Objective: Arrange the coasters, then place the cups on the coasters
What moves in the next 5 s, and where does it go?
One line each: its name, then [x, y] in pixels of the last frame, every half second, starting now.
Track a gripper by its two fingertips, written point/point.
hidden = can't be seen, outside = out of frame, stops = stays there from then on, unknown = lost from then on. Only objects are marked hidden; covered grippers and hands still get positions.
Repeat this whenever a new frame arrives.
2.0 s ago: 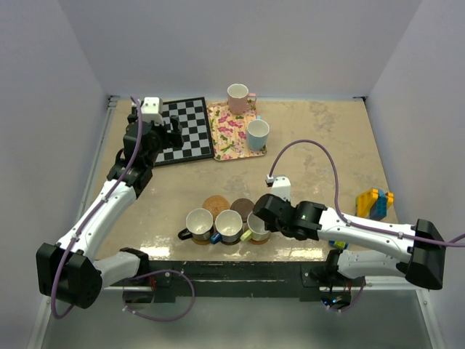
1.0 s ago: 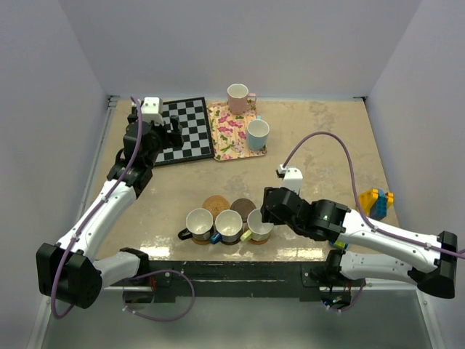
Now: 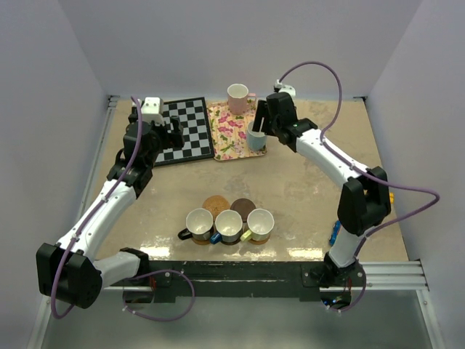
light blue mug: [257, 135] [256, 135] [252, 134] [240, 135] [223, 138] [222, 151] [222, 157] [222, 155] [217, 151] stops
robot's left gripper: [155, 126]/[182, 127] [156, 126]/[182, 127] [156, 126]/[183, 127] [191, 128]/[210, 144] [193, 136]/[201, 158] [200, 147]/[205, 165] [207, 152]/[209, 155] [205, 153]/[206, 156] [200, 150]/[203, 153] stops
robot's right gripper: [257, 124]/[276, 127] [258, 133]/[273, 136] [263, 128]/[263, 128] [245, 121]/[245, 121] [222, 129]/[222, 128] [223, 138]/[223, 137] [223, 142]/[223, 141] [222, 138]/[229, 126] [225, 130]/[236, 119] [222, 142]/[230, 135] [221, 139]/[221, 139]

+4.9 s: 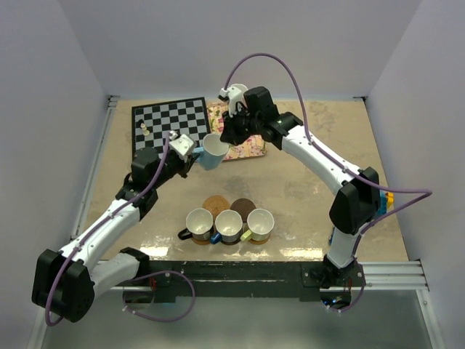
light blue mug: [213, 151] [222, 148] [223, 160] [212, 182] [211, 189] [211, 192] [213, 195] stops
robot's left gripper: [197, 150]/[200, 153] [194, 133]/[214, 152] [157, 119]/[182, 129] [135, 122]/[163, 124] stops
robot's right gripper: [221, 139]/[221, 139] [231, 136]/[231, 136] [228, 150]/[228, 150] [220, 171]/[220, 171] [221, 177]/[222, 177] [221, 181]/[221, 181] [222, 184]/[222, 184] [222, 187]/[222, 187] [220, 187]/[222, 186] [216, 186]/[225, 182] [212, 185]/[228, 177]

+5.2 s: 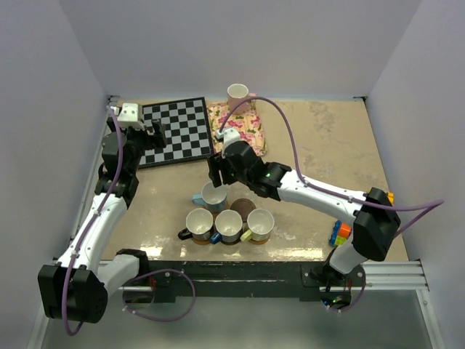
robot's right gripper: [211, 174]/[228, 166] [241, 129]/[260, 126] [241, 97]/[258, 100] [242, 86]/[258, 86] [243, 93]/[258, 91] [238, 108]/[250, 105] [238, 108]/[251, 104] [245, 98]/[251, 97] [250, 88]/[255, 87] [251, 97]/[256, 96] [246, 104]/[250, 103]

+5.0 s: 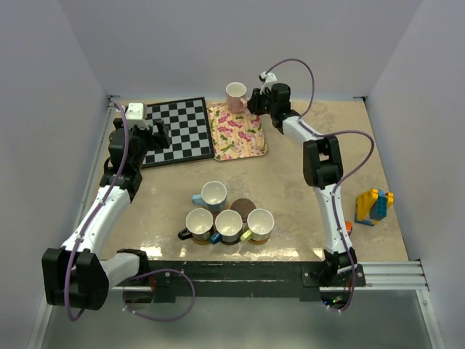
pink mug: [237, 98] [236, 98] [237, 98] [237, 99] [238, 101] [233, 106] [221, 112] [208, 124] [200, 130] [200, 133] [201, 137]
robot's left gripper: [140, 126]/[167, 127] [141, 126]/[167, 127] [141, 126]/[167, 127] [141, 126]/[167, 127] [141, 126]/[167, 127] [144, 126]/[170, 127] [169, 114]/[194, 116] [169, 120]/[193, 119] [175, 128]/[196, 127] [187, 129]/[188, 129] [194, 130]/[195, 130]
robot's right gripper: [245, 105]/[249, 104] [243, 106]/[253, 104] [240, 84]/[254, 85] [241, 91]/[252, 92] [246, 98]/[250, 99] [249, 106]/[249, 106] [220, 105]/[221, 105] [214, 120]/[215, 120] [210, 124]/[210, 124] [207, 128]/[208, 128] [202, 123]/[214, 120]

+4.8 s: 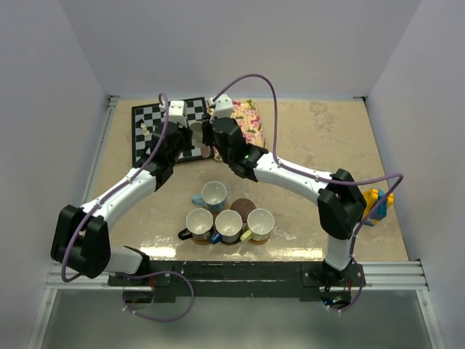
pink mug: [200, 136] [202, 139] [204, 141] [210, 136] [230, 138] [232, 139] [229, 139] [230, 141] [231, 143] [232, 141] [234, 133]
robot's left gripper: [190, 130]/[191, 130] [196, 131]/[197, 131] [197, 132]/[198, 132] [196, 130]/[200, 131] [191, 108]/[207, 114] [188, 110]/[207, 117] [183, 122]/[203, 124] [199, 125]/[216, 125] [209, 128]/[223, 128] [223, 129]/[225, 129] [225, 126]/[226, 127]
robot's right gripper: [204, 125]/[211, 123] [203, 125]/[217, 120] [207, 127]/[212, 125] [211, 127]/[215, 125] [248, 115]/[248, 115] [244, 109]/[245, 109] [221, 119]/[241, 112] [225, 134]/[246, 132] [226, 133]/[247, 133] [227, 133]/[248, 133] [245, 102]/[267, 105]

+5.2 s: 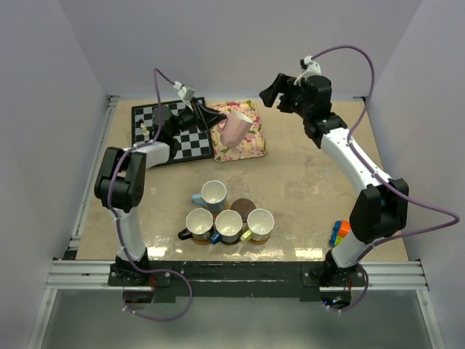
pink mug: [235, 129] [230, 129] [230, 135] [237, 142] [242, 138] [254, 147] [253, 169] [251, 179] [253, 184] [251, 189] [249, 193]
robot's left gripper: [225, 114]/[226, 115] [217, 112]/[219, 115] [222, 122]/[223, 125] [231, 128]/[232, 131] [225, 115]/[235, 137] [181, 107]/[200, 120] [168, 111]/[189, 118] [167, 111]/[188, 118] [169, 112]/[190, 119] stops
robot's right gripper: [260, 95]/[279, 98] [251, 123]/[264, 124] [252, 124]/[262, 124] [246, 140]/[251, 139] [250, 138]/[250, 138] [277, 130]/[278, 130] [264, 161]/[265, 161] [263, 173]/[264, 173] [263, 177]/[264, 177] [261, 181]/[262, 180] [257, 185]/[257, 185]

